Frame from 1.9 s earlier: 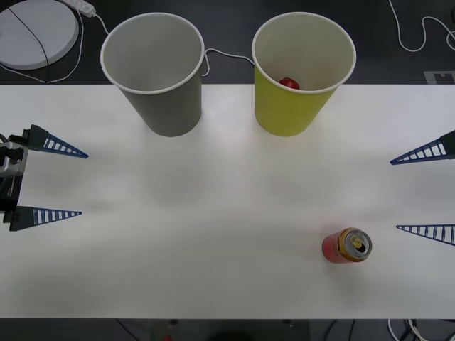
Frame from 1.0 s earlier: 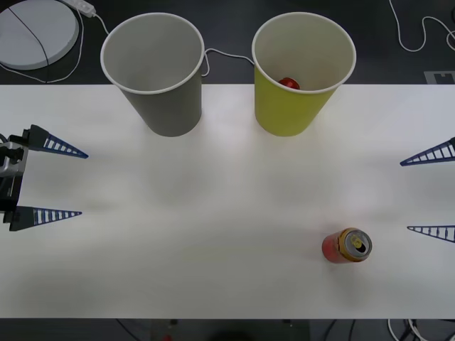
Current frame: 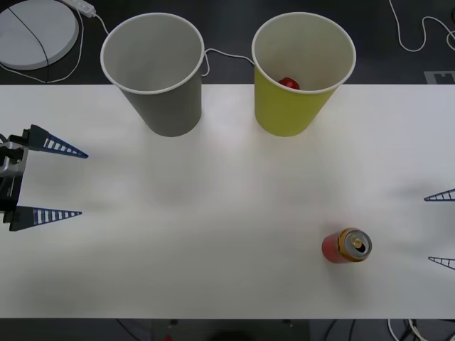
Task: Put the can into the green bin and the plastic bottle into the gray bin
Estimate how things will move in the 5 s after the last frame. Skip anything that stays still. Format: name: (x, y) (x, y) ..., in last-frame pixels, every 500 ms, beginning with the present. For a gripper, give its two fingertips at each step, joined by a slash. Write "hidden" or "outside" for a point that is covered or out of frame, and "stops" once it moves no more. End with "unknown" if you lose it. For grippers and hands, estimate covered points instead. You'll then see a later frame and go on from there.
red and gold soda can: (347, 246) (347, 246) (347, 246) (347, 246) (347, 248) (346, 250) (350, 249) (363, 244) (377, 238) (397, 228) (421, 214)
robot's right gripper: (434, 267)/(428, 212) (425, 277)/(424, 224) (401, 279)/(404, 228) (370, 281)/(374, 231) (349, 284)/(354, 234) (335, 284)/(340, 234) (336, 265)/(337, 250) (338, 261)/(338, 249) (359, 255)/(359, 242) (378, 244)/(378, 231) (402, 227)/(402, 214)

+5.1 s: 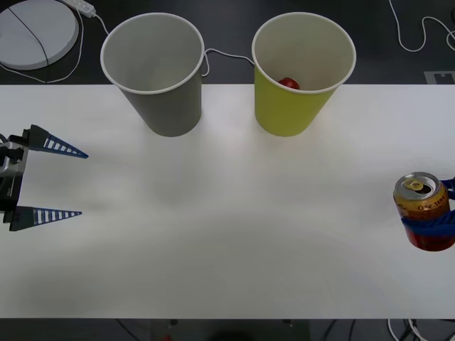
red and gold soda can: (424, 212) (437, 171) (428, 110) (396, 66) (359, 41) (330, 26) (319, 25) (300, 80) hidden hidden hidden
robot's right gripper: (404, 224)/(405, 212) (420, 184)/(422, 174) (407, 125)/(412, 117) (374, 83)/(380, 75) (342, 57)/(348, 50) (316, 40)/(324, 34) (304, 40)/(317, 27) (312, 44)/(338, 17) (366, 50)/(377, 12) (410, 117)/(404, 62) (434, 177)/(423, 115)

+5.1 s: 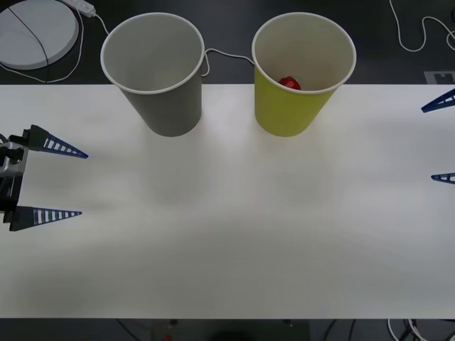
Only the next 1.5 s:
robot's right gripper: (438, 186)/(427, 124) (429, 208)/(422, 149) (408, 217)/(404, 159) (395, 232)/(388, 173)

